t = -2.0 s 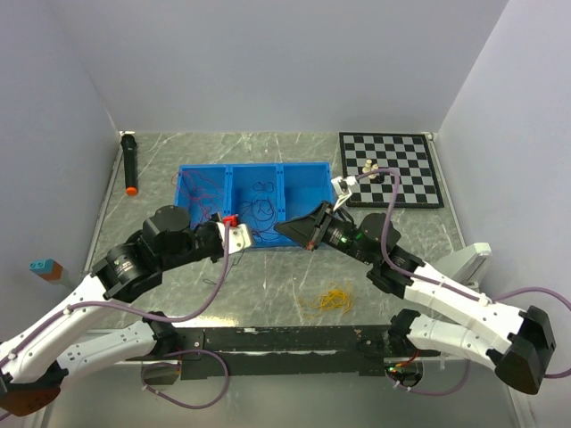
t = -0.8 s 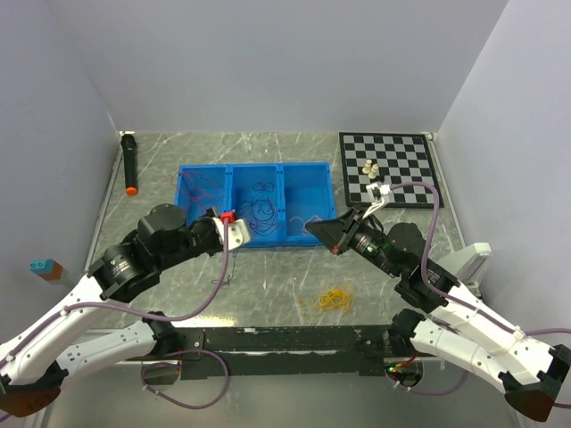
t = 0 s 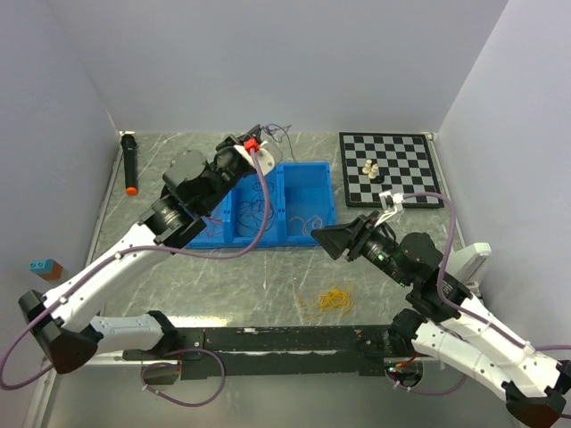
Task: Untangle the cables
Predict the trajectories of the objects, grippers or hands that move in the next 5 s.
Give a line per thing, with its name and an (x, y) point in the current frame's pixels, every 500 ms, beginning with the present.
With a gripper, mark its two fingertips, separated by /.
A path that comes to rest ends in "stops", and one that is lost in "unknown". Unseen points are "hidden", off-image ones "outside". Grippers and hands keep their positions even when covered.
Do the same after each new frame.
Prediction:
thin black cable: (278, 139) (262, 194) (259, 209) stops
robot's left gripper: (261, 127)/(261, 127) (254, 143)/(254, 143) (243, 173)/(243, 173) (231, 178)/(249, 201) (241, 193)/(257, 222) (278, 281)/(269, 314) (301, 294)/(288, 318) (303, 307)/(302, 309) (294, 304)/(294, 305) (281, 308)/(281, 309) (280, 307)/(280, 308)
robot's right gripper: (311, 230)/(323, 227) (317, 238)/(334, 237) (328, 261)/(352, 267) (336, 284)/(357, 290) (334, 286)/(334, 286) (335, 282)/(344, 285) (343, 288)/(352, 292) (343, 289)/(352, 293) (345, 288)/(355, 292) (345, 278)/(356, 282) (341, 282)/(347, 283)

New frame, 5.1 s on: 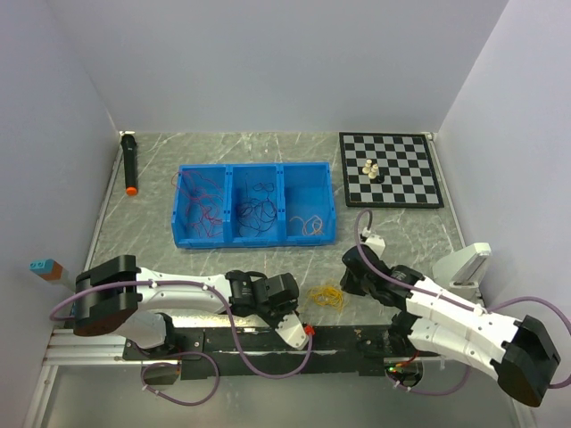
thin yellow cable: (326, 296) (321, 279) (274, 225) (201, 188) (219, 203) (215, 220) (225, 225) (237, 229) (268, 211) (321, 204) (307, 192)
thin yellow cable: (329, 297) (325, 281) (298, 245) (260, 226) (303, 221) (310, 203) (311, 198) (310, 215) (310, 221) stops
robot's left gripper: (280, 307)/(280, 308) (288, 285)/(288, 285) (237, 174)/(237, 174) (73, 75)/(73, 75) (139, 120)/(142, 122) (209, 176)/(209, 177) (213, 181)/(213, 181) (218, 172)/(218, 172) (263, 148)/(263, 148) (310, 128)/(310, 128) (307, 115)/(307, 115)
robot's right gripper: (342, 283)/(345, 283) (348, 283)/(348, 283) (356, 272)/(356, 272) (357, 273)/(357, 273) (339, 212)/(339, 212) (322, 137)/(322, 137) (313, 133)/(313, 133) (312, 178)/(312, 178) (308, 189)/(331, 192) (349, 203)/(368, 209) (359, 217)/(378, 225)

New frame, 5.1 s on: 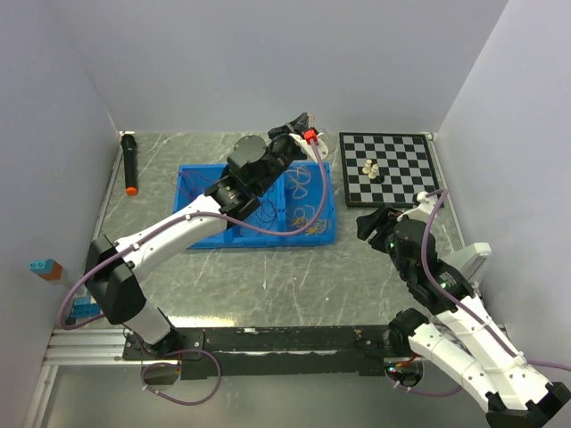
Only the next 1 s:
thin yellow cable: (303, 189) (308, 210) (308, 211)
robot's left gripper: (308, 116)/(308, 116) (304, 159)/(316, 179) (270, 120)/(295, 148)
robot's right gripper: (359, 218)/(377, 226) (358, 221)/(376, 228) (336, 232)/(363, 239)

